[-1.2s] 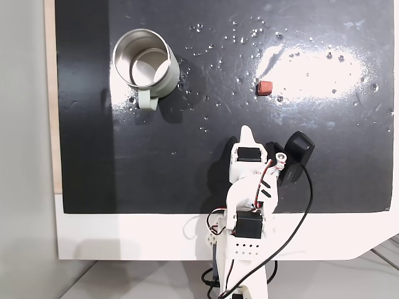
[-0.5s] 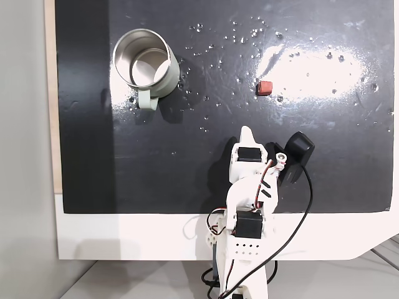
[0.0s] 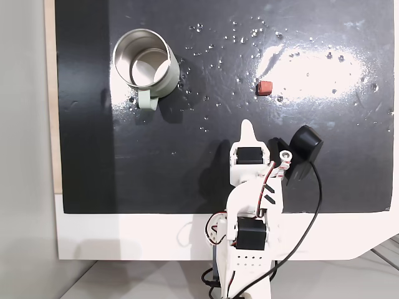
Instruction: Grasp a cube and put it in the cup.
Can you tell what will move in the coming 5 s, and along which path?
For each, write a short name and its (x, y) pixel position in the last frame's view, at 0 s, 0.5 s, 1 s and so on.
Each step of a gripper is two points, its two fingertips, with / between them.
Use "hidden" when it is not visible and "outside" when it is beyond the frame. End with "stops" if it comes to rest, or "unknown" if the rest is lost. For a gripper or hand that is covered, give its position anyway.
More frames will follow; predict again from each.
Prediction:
gripper: (250, 122)/(250, 122) (262, 98)/(262, 98) (270, 85)/(270, 85) (270, 87)/(270, 87) (268, 91)/(272, 61) (262, 101)/(265, 73) (259, 107)/(261, 82) (262, 107)/(263, 84) (264, 106)/(265, 91) (264, 109)/(265, 101) (263, 93)/(264, 83)

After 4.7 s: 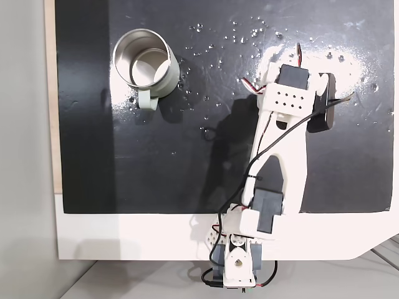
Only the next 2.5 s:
gripper: (265, 105)/(266, 97) (262, 85)/(263, 74) (234, 70)/(234, 59) (173, 53)/(170, 42) (141, 62)/(136, 53) (142, 62)/(126, 33)

